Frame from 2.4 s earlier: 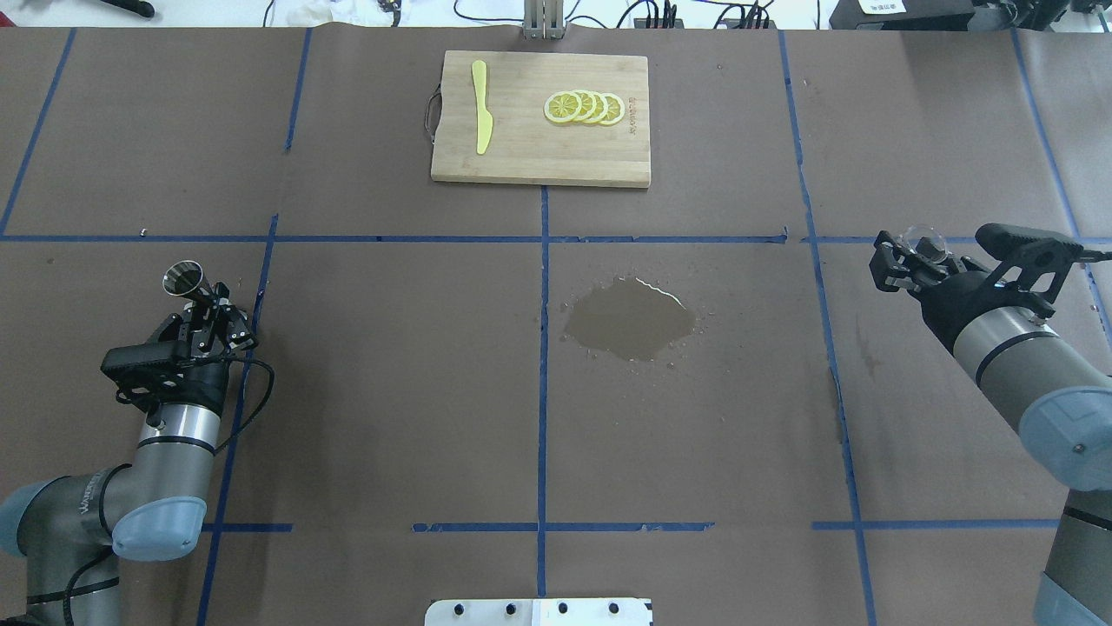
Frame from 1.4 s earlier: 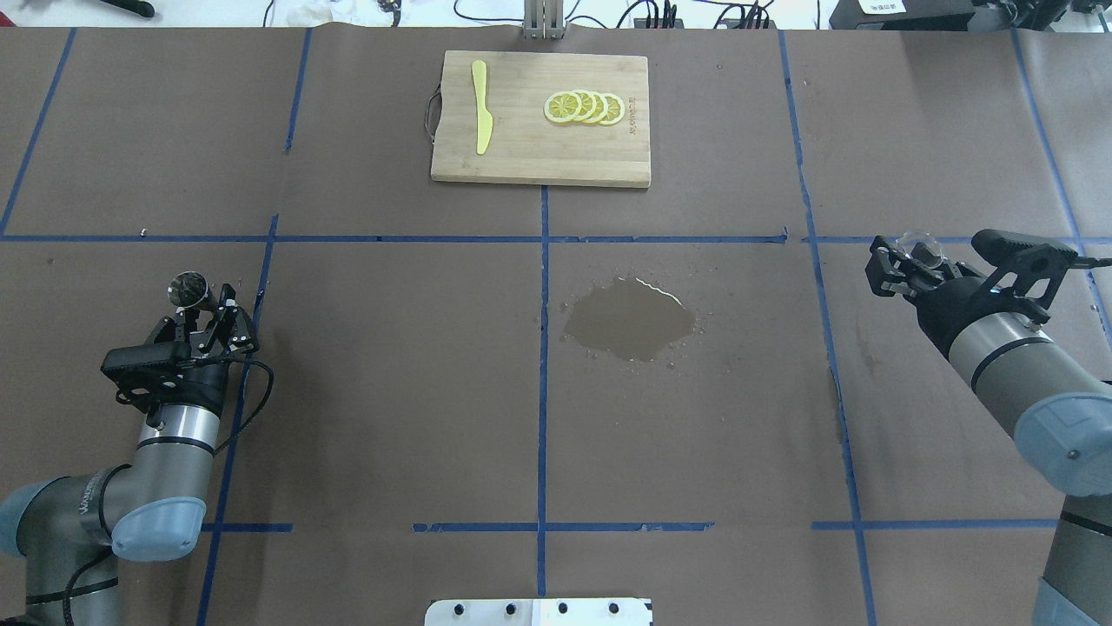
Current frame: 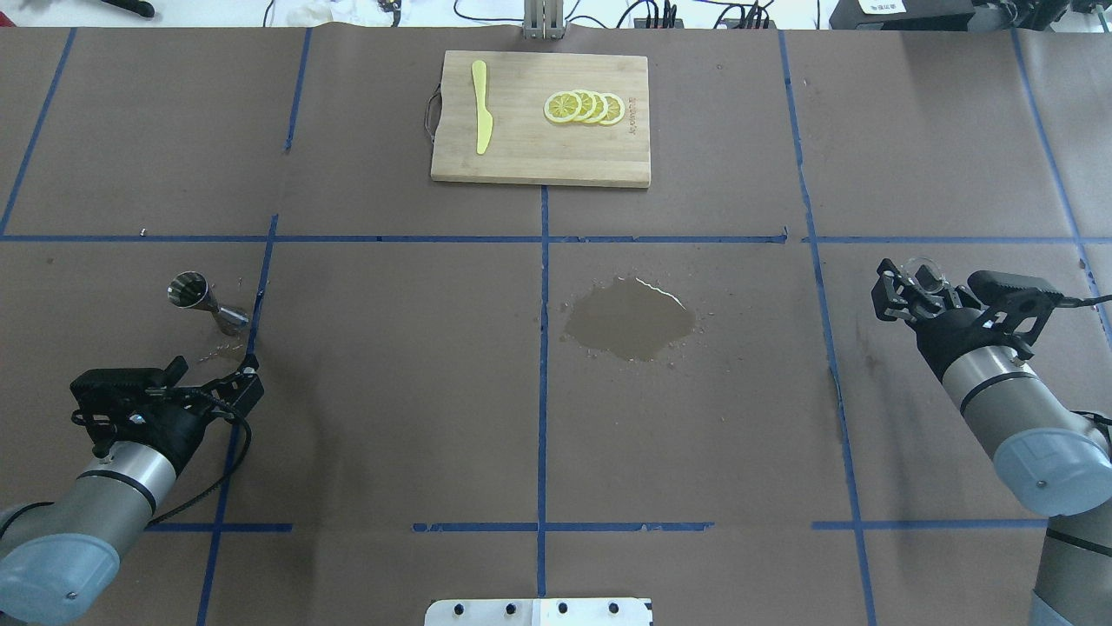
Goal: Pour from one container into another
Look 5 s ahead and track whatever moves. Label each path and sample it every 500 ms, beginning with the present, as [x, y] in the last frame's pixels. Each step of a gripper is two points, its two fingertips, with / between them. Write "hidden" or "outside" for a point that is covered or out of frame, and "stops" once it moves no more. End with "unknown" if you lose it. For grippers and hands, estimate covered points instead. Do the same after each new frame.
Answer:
small clear glass cup: [917, 282] [904, 308] [890, 335] [879, 349] stops
robot's left gripper: [187, 358]/[253, 357] [174, 373]/[242, 376] [170, 376]/[238, 380] [169, 376]/[238, 380] [174, 377]/[242, 381] [176, 376]/[244, 380] [179, 379]/[247, 384] [193, 401]/[261, 407] [190, 412]/[259, 423] [131, 346]/[200, 368] [27, 246]/[94, 283]
robot's right gripper: [884, 266]/[917, 270] [883, 290]/[916, 294] [855, 320]/[887, 322] [850, 331]/[883, 330] [836, 344]/[897, 341] [851, 359]/[913, 354] [866, 393]/[930, 383] [891, 447]/[957, 433] [917, 461]/[989, 449] [993, 409]/[1066, 388] [1088, 325]/outside

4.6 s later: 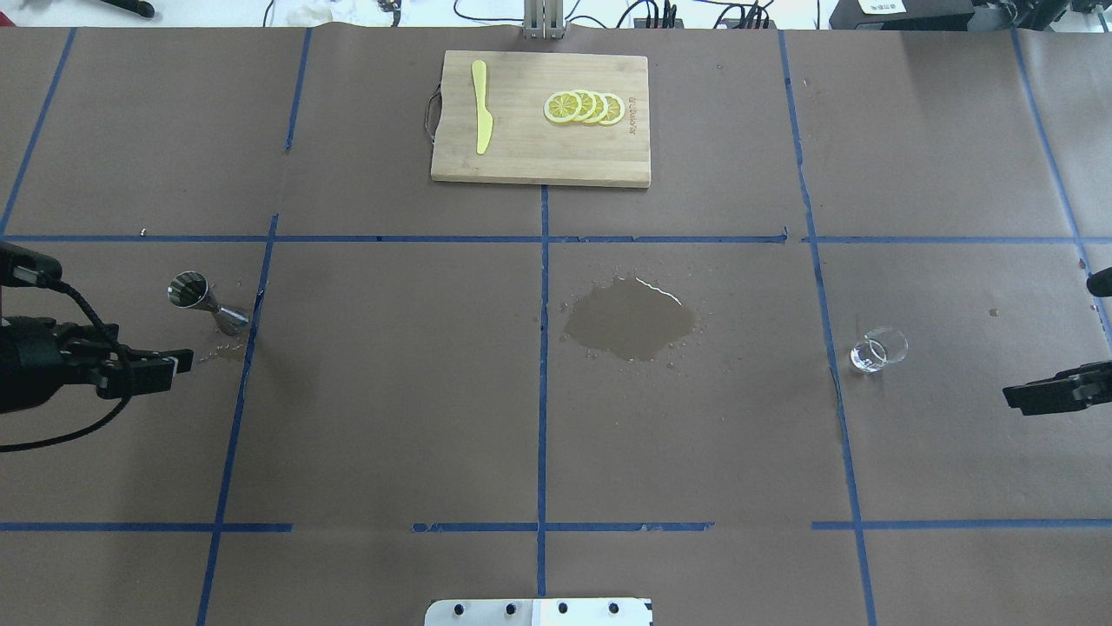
robot's left gripper: [116, 331]/[186, 357] [5, 228]/[71, 268] outside outside outside outside outside outside outside stops
robot's right gripper: [1012, 395]/[1085, 373] [1103, 312]/outside outside outside outside outside outside outside outside outside outside

